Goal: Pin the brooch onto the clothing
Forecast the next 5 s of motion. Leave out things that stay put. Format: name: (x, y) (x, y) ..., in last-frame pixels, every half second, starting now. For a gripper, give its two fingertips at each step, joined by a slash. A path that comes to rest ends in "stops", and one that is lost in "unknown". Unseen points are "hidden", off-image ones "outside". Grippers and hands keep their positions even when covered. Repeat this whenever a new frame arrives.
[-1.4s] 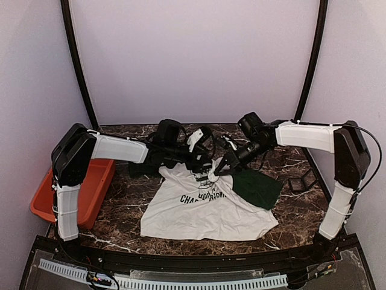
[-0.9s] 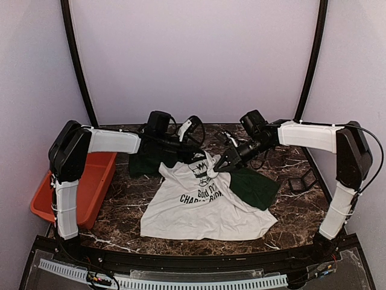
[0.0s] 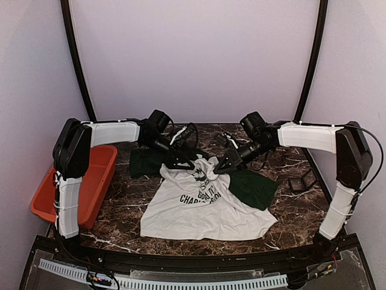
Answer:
round brooch: (212, 175) (212, 175) (212, 176) (212, 176) (213, 177) (213, 178) (214, 176) (216, 174) (217, 171) stops
robot's left gripper: (197, 159)/(193, 168) (211, 158)/(207, 166) (212, 167)/(208, 173) (213, 168)/(209, 173) (215, 170)/(212, 174) (215, 170)/(212, 175) (219, 174)/(215, 178) (219, 171)/(215, 174) (220, 152)/(214, 150) (218, 152)/(214, 150) (215, 145)/(212, 152)
robot's right gripper: (215, 172)/(215, 172) (215, 173)/(215, 173) (215, 173)/(215, 173) (215, 173)/(215, 173) (216, 174)/(216, 174) (216, 174)/(216, 174) (216, 172)/(216, 172) (219, 169)/(219, 169) (220, 167)/(220, 167) stops

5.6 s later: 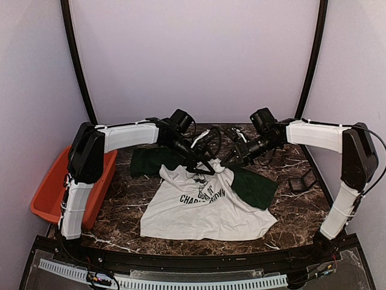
robot's left gripper: (217, 164)/(213, 173) (214, 159)/(210, 166) (217, 162)/(214, 167) (219, 164)/(217, 168) (219, 164)/(217, 168) (218, 163)/(216, 167) (219, 166)/(217, 170) (219, 166)/(217, 169) (217, 165)/(215, 168) (218, 167)/(217, 169) (218, 169)/(218, 170)

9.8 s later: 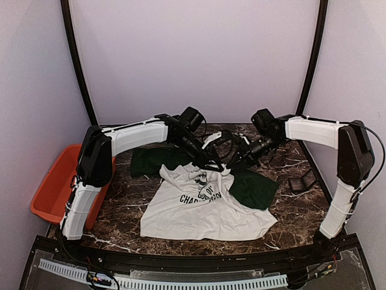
robot's left gripper: (223, 168)/(222, 171) (222, 166)/(222, 172) (218, 162)/(218, 169) (214, 158)/(215, 165) (224, 162)/(223, 169) (221, 163)/(220, 168) (220, 165)/(219, 170) (219, 168)/(218, 172) stops

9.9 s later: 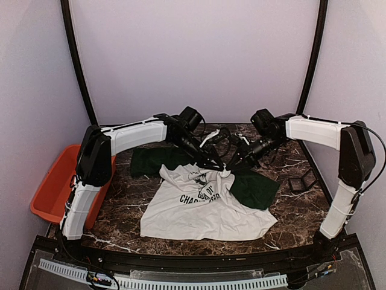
round brooch: (224, 173) (224, 174) (224, 175) (224, 176) (225, 176) (226, 177) (226, 178) (226, 178) (226, 178) (218, 172) (210, 166)
robot's left gripper: (224, 169)/(223, 171) (224, 171)/(223, 173) (224, 171)/(223, 174) (224, 171)/(223, 175) (224, 172)/(223, 175) (225, 174)/(224, 177) (225, 174)/(224, 177) (225, 174)/(223, 178) (224, 174)/(223, 179) (221, 169)/(219, 178) (207, 157)/(209, 172)

